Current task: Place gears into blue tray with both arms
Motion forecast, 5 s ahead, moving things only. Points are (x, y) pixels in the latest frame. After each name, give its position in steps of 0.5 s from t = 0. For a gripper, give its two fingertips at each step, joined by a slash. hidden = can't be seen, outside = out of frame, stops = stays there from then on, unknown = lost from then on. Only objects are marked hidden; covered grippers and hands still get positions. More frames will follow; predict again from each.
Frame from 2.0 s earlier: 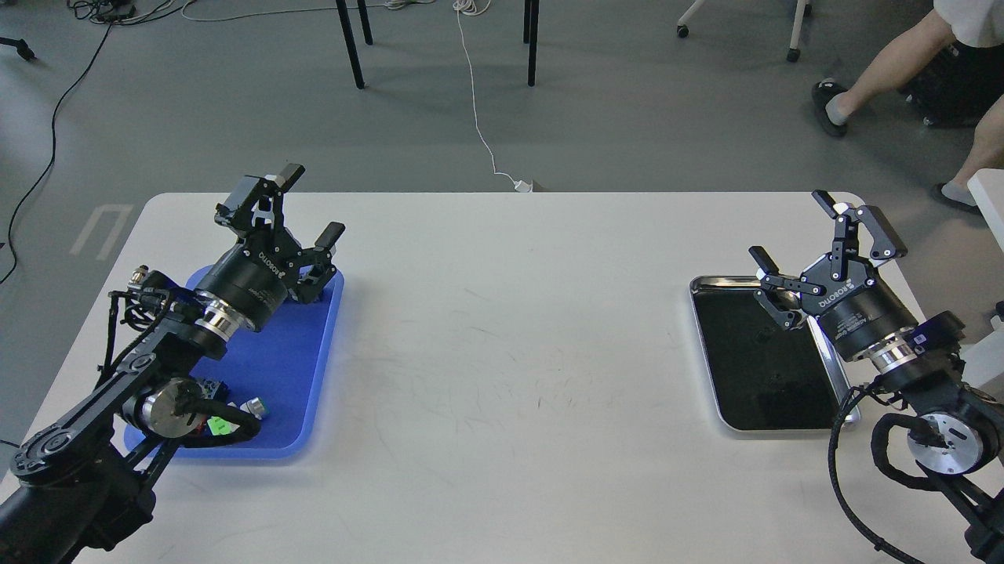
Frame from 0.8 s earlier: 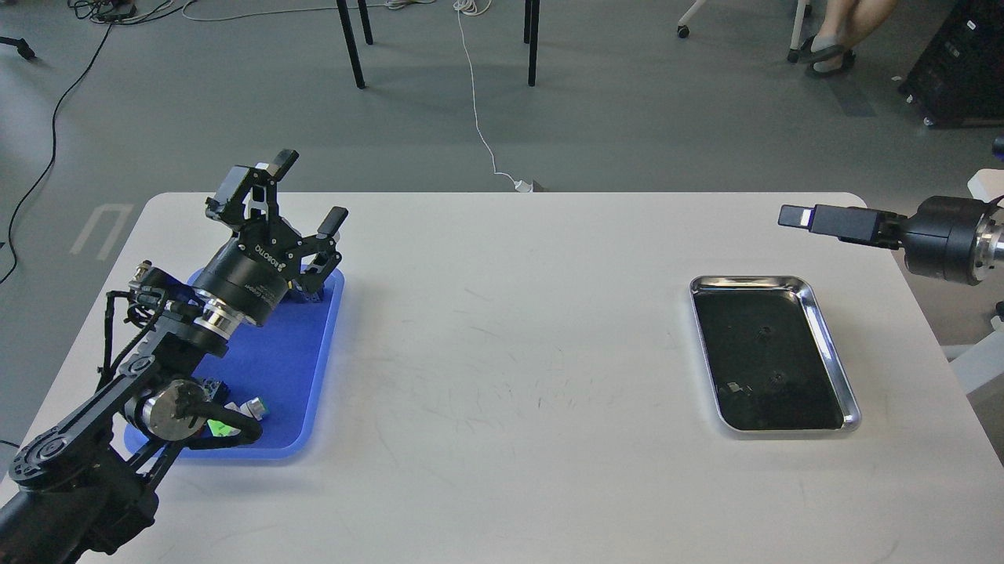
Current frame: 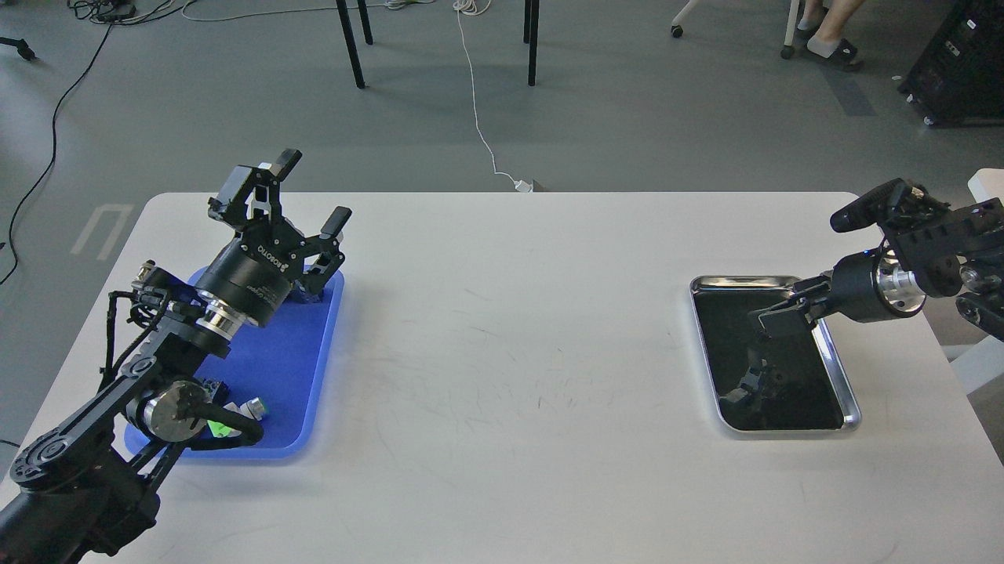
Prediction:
small black gear: hidden (766, 331) hidden hidden (766, 331) (765, 330) (747, 309) (655, 300) (530, 336) (511, 361) (511, 372)
robot's left gripper: (293, 156)/(343, 208) (294, 158)/(343, 210) (289, 159)/(337, 212) (285, 161)/(333, 213) (284, 163)/(332, 215) (283, 165)/(331, 217) (279, 163)/(327, 215) (269, 149)/(322, 202) (234, 153)/(291, 204) (232, 157)/(289, 208) (231, 160)/(288, 212)
robot's right gripper: (755, 319)/(798, 291) (766, 334)/(798, 313) (758, 335)/(789, 315) (750, 341)/(780, 321) (757, 346)/(780, 332) (764, 339)/(771, 335) (750, 310)/(756, 306) (620, 275)/(624, 269) (512, 339)/(515, 331) (511, 361)/(514, 353) (511, 377)/(517, 363)

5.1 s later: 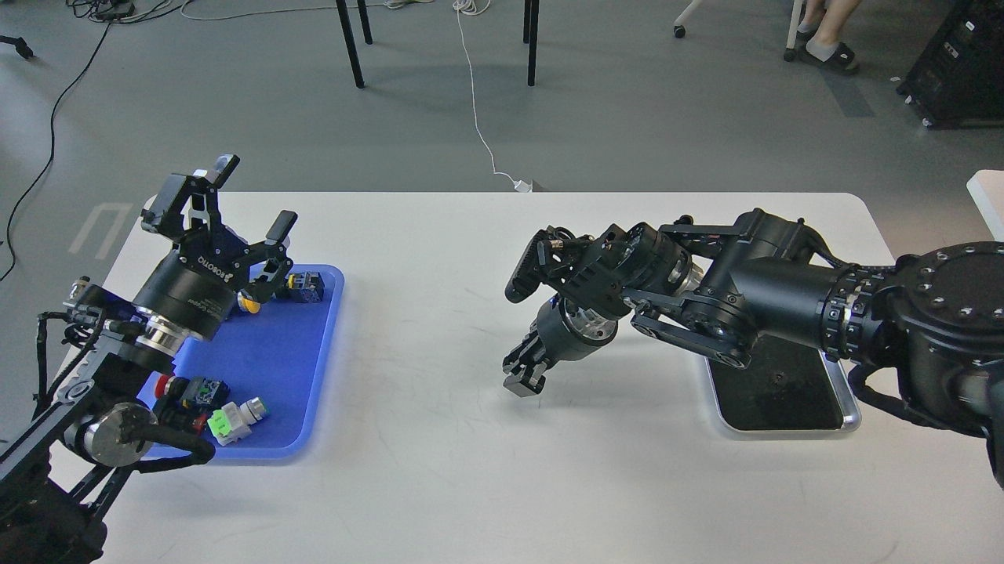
small black gear: (511, 373) (504, 377) (502, 378) (502, 378) hidden (502, 378) (502, 378) (502, 375) (499, 364) (327, 300) (249, 339)
robot's left gripper: (231, 162)/(288, 213) (227, 157)/(284, 210) (267, 166)/(308, 219) (461, 279)/(437, 282) (513, 376)/(488, 322) (529, 399)/(510, 348) (515, 389)/(501, 355) (509, 381)/(505, 370) (504, 366)/(500, 357) (345, 299)/(341, 289) (250, 342)/(244, 332)
robot's right gripper: (508, 383)/(520, 357) (495, 370)/(529, 329) (624, 181)/(642, 220) (854, 138)/(796, 192) (899, 170)/(835, 222) (900, 171)/(835, 222) (900, 172)/(835, 223) (901, 172)/(836, 223) (906, 169)/(840, 220) (902, 171)/(837, 222) (893, 175)/(829, 226)

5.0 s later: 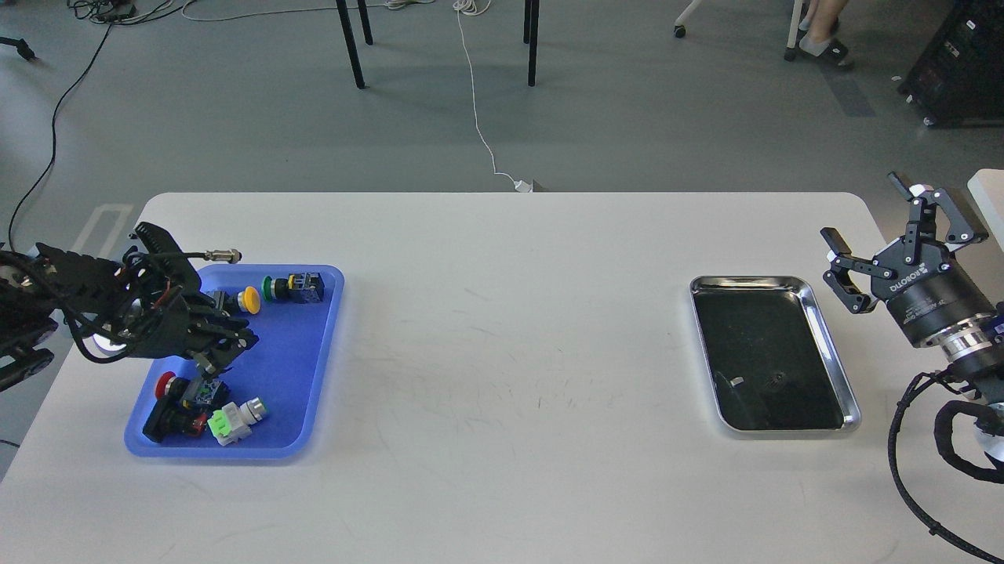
small black gear: (246, 340) (253, 348) (256, 359) (256, 359) (256, 359) hidden hidden (256, 359) stops
robot's left gripper: (249, 342)/(243, 333) (262, 354)/(248, 335) (273, 335)/(237, 294) (350, 169)/(315, 173) (320, 44)/(340, 102) (288, 93)/(335, 149) (296, 107)/(344, 161) (335, 144)/(379, 198) (347, 164)/(385, 217) stops
robot's right gripper: (893, 174)/(829, 226) (892, 176)/(829, 227) (900, 173)/(835, 225) (900, 177)/(836, 229) (898, 177)/(835, 228) (895, 175)/(831, 226) (893, 175)/(830, 226) (893, 177)/(829, 229) (886, 187)/(826, 238) (884, 165)/(844, 228) (813, 325)/(859, 313)

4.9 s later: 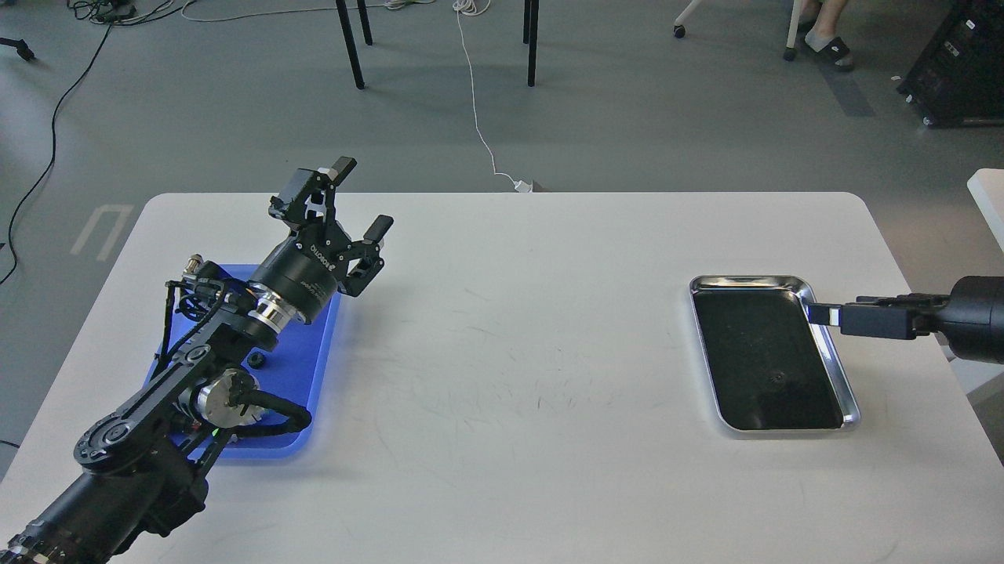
small black gear: (778, 378) (778, 378) (778, 378) (778, 378) (778, 378) (778, 378) (778, 378) (778, 378) (778, 378) (778, 378) (745, 365)
robot's right gripper: (810, 308)/(853, 304) (803, 360)/(848, 328) (804, 361)/(849, 329) (808, 371)/(852, 333) (813, 394)/(853, 353) (785, 389)/(817, 346) (771, 391)/(794, 358) (774, 390)/(795, 361) (773, 387)/(789, 366) (778, 384)/(783, 377) (776, 378)/(781, 372)

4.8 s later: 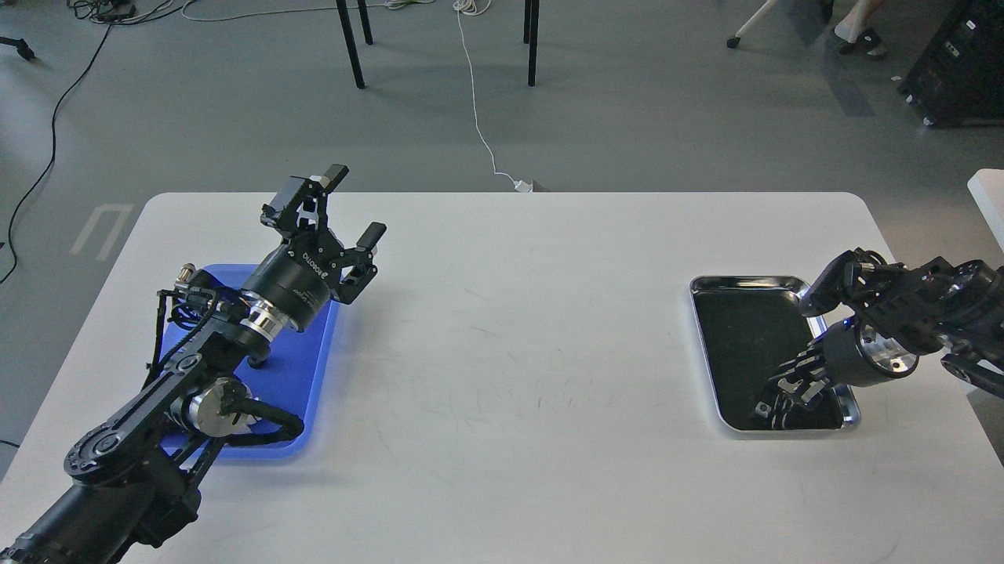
small black gear: (778, 378) (688, 342) (601, 324) (526, 362) (513, 380) (515, 376) (515, 376) (515, 376) hidden (515, 376) (515, 376)
robot's left gripper: (340, 170)/(378, 223) (340, 170)/(378, 223) (339, 170)/(377, 223) (322, 169)/(360, 222) (309, 171)/(348, 223) (308, 173)/(348, 225) (304, 172)/(344, 224) (309, 155)/(352, 206) (499, 293)/(475, 296) (551, 375)/(522, 326) (526, 396)/(507, 353)
robot's right gripper: (778, 384)/(783, 377) (742, 342)/(747, 335) (604, 325)/(608, 318) (532, 361)/(535, 354) (514, 385)/(518, 376) (512, 393)/(529, 356) (564, 319)/(600, 290) (684, 216)/(687, 262) (804, 214)/(762, 267) (824, 230)/(777, 280) (825, 231)/(778, 281)

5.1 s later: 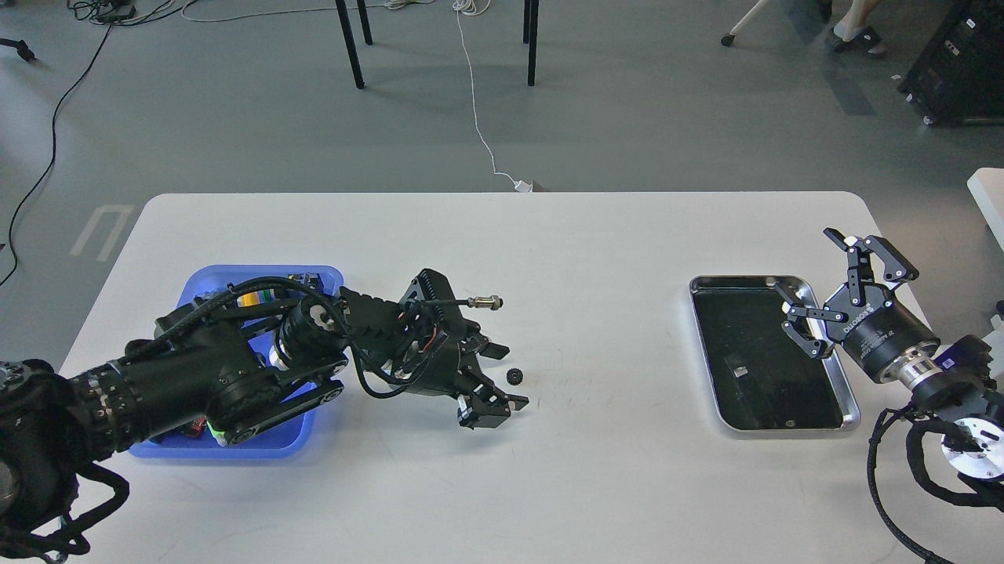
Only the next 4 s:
small black gear: (515, 376) (515, 376) (515, 376) (516, 347) (377, 297) (300, 325) (277, 329) stops
robot's left gripper: (525, 403)/(507, 360) (528, 402)/(511, 363) (522, 385)/(518, 375) (524, 356)/(521, 349) (374, 308)/(369, 299) (300, 334)/(294, 325) (285, 339)/(267, 317) (300, 318)/(268, 280) (388, 190)/(361, 206)

